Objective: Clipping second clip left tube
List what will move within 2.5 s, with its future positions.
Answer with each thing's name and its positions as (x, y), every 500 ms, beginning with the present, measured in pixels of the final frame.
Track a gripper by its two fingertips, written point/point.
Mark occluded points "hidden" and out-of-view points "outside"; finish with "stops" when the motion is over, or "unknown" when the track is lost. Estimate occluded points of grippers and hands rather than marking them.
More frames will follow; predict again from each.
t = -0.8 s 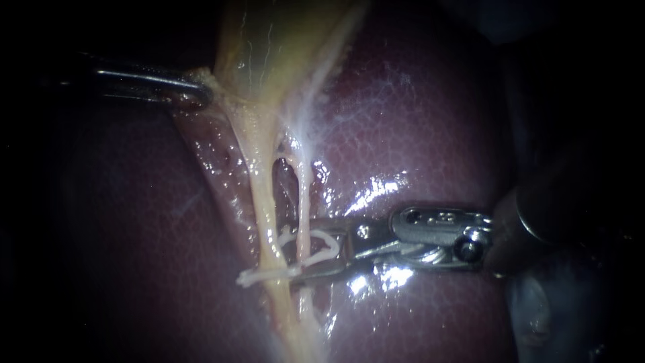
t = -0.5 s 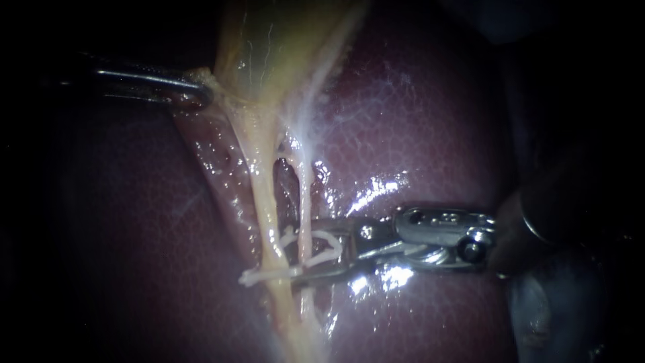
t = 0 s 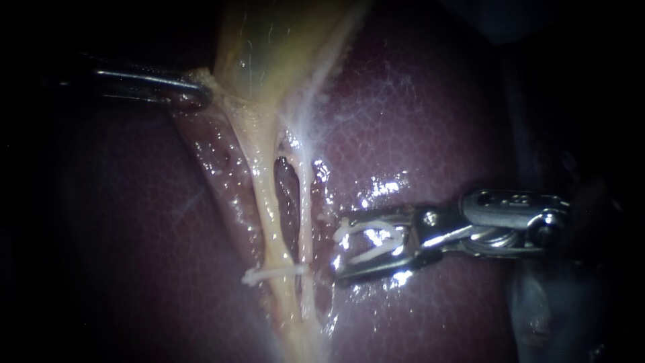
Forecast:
white surgical clip: (367, 242) (336, 239) (319, 248) (289, 253) (270, 253) (264, 251)
right gripper: (339, 222)/(337, 279) (306, 219)/(294, 274) (293, 230)/(282, 281) (263, 239)/(253, 283) (240, 243)/(234, 286) (226, 253)/(224, 273)

